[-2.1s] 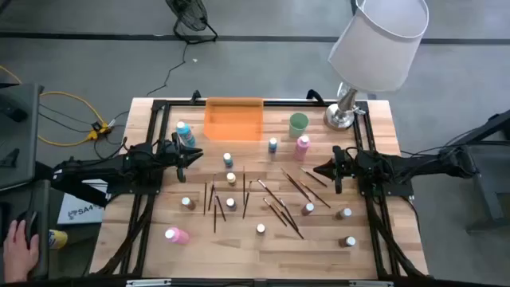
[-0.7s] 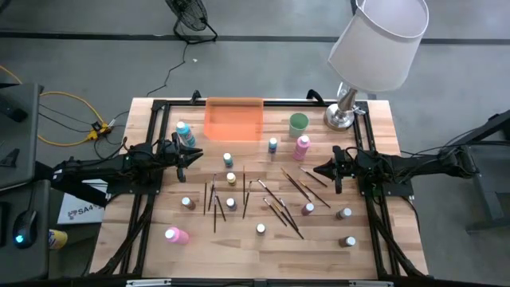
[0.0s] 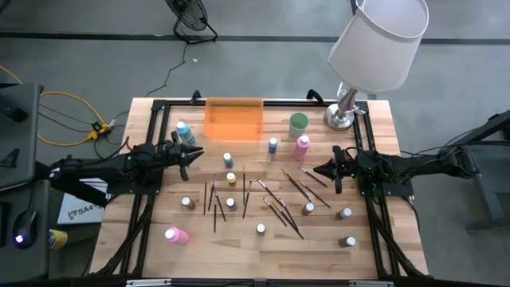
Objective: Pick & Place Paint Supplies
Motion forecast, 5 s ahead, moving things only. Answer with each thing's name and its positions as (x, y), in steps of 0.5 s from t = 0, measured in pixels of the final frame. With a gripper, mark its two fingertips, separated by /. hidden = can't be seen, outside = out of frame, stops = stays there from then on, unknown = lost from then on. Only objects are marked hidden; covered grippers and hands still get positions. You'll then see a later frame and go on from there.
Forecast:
small teal paint bottle: (228, 160) (228, 160) (228, 160) (228, 160) (228, 160) (228, 160) (228, 140) (228, 120) hidden hidden hidden
robot's left gripper: (204, 150)/(205, 153) (213, 151)/(215, 163) (223, 149)/(225, 162) (228, 150)/(230, 164) (229, 153)/(231, 165) (230, 156)/(231, 161) (235, 145)/(236, 150) (233, 114)/(236, 119) (218, 97)/(222, 100) (215, 96)/(220, 98) (213, 97)/(218, 98)

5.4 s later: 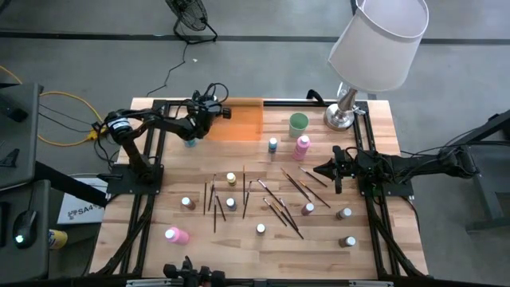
robot's left gripper: (211, 98)/(216, 99) (210, 99)/(217, 100) (210, 97)/(218, 98) (206, 93)/(219, 96) (236, 100)/(246, 111) (257, 126)/(259, 141) (269, 136)/(269, 150) (272, 137)/(272, 151) (271, 134)/(272, 149) (272, 135)/(272, 149) (276, 136)/(277, 149)

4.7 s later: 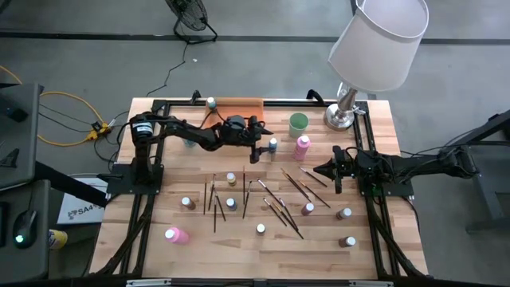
small blue paint bottle: (273, 145) (273, 145) (273, 145) (258, 134) (243, 124) (234, 117) hidden hidden hidden hidden hidden
robot's left gripper: (273, 134)/(274, 148) (276, 136)/(277, 149) (276, 138)/(277, 146) (277, 137)/(278, 143) (258, 115)/(261, 120) (224, 108)/(229, 111) (213, 104)/(218, 106) (209, 104)/(214, 106) (209, 104)/(213, 106) (208, 105)/(215, 107) (210, 99)/(218, 102)

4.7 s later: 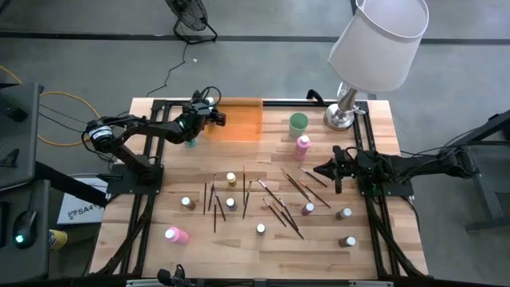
robot's left gripper: (208, 103)/(216, 105) (219, 105)/(226, 111) (228, 150)/(228, 160) (228, 173)/(225, 183) (231, 190)/(224, 202) (236, 194)/(228, 205) (235, 195)/(228, 206) (234, 199)/(230, 205) (234, 198)/(230, 203) (217, 153)/(216, 160) (214, 118)/(217, 124)

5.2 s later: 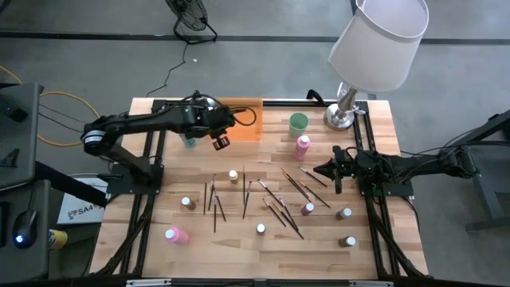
robot's left gripper: (217, 118)/(220, 123) (221, 117)/(224, 122) (216, 120)/(219, 124) (211, 118)/(215, 122) (206, 118)/(211, 121) (210, 118)/(215, 121) (207, 117)/(212, 119) (207, 117)/(212, 120) (205, 115)/(213, 121) (205, 109)/(214, 116) (209, 108)/(217, 117)

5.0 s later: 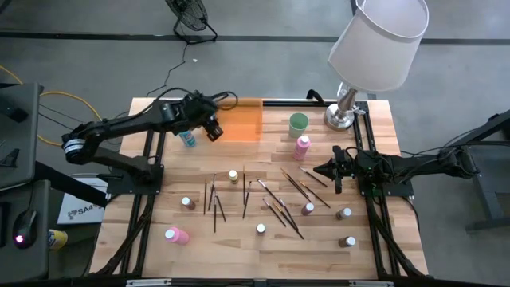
small maroon paint bottle: (308, 209) (308, 209) (308, 209) (308, 209) (308, 209) (308, 209) (308, 209) (308, 209) (308, 209) (308, 209) (296, 197)
small brown paint bottle: (343, 214) (343, 214) (343, 214) (343, 214) (343, 214) (343, 214) (343, 214) (343, 214) (343, 214) (343, 214) (317, 219)
robot's left gripper: (209, 108)/(217, 117) (209, 128)/(213, 138) (204, 144)/(206, 154) (205, 146)/(207, 157) (204, 147)/(206, 157) (202, 151)/(202, 162) stops
robot's right gripper: (313, 169)/(313, 169) (313, 170)/(313, 170) (331, 205)/(331, 205) (321, 194)/(321, 194) (316, 182)/(316, 182) (335, 190)/(335, 190) (362, 222)/(362, 222) (366, 225)/(366, 225) (358, 228)/(367, 222) (341, 229)/(350, 217) (337, 216)/(347, 206)

